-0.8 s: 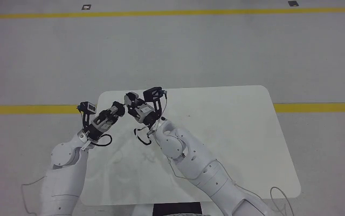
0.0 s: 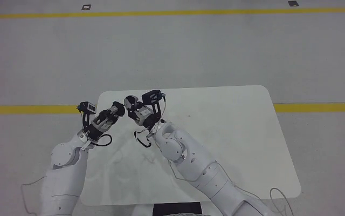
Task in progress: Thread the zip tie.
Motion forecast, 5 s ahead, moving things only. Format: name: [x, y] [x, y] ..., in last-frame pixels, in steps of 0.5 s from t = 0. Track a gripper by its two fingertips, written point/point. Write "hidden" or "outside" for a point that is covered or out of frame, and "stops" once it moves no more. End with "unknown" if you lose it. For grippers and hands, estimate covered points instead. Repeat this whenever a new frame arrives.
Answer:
thin black zip tie: [125, 104] [125, 104] [110, 92] [112, 92] [118, 94] [118, 94] [118, 94] [118, 94] [120, 98] [128, 101] [127, 105]
short black zip tie: [121, 107] [121, 107] [108, 97] [111, 98] [116, 100] stops
robot's left gripper: [122, 104]/[122, 104] [122, 104]/[122, 104] [110, 97]/[109, 97] [113, 97]/[113, 97] [118, 100]/[118, 99] stops
robot's right gripper: [124, 99]/[124, 99] [126, 99]/[143, 93] [125, 103]/[153, 90] [121, 111]/[151, 90] [120, 112]/[150, 90] [119, 115]/[147, 92] [121, 107]/[134, 96] [119, 105]/[127, 98] [127, 102]/[127, 102] [136, 103]/[136, 103] [140, 105]/[141, 104]

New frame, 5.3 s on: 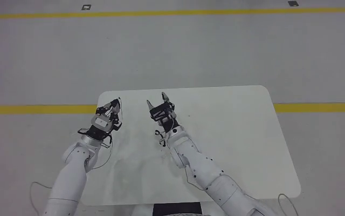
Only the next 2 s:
thin black zip tie: [122, 110] [121, 110] [121, 110] [123, 111] [129, 116]
short black zip tie: [116, 100] [116, 100] [116, 100] [119, 102] [125, 106]
robot's left gripper: [118, 100]/[118, 99] [118, 100]/[118, 99] [118, 100]/[118, 99] [119, 99]/[119, 99] [127, 106]/[127, 106]
robot's right gripper: [147, 101]/[162, 93] [141, 111]/[169, 96] [159, 102]/[180, 94] stops

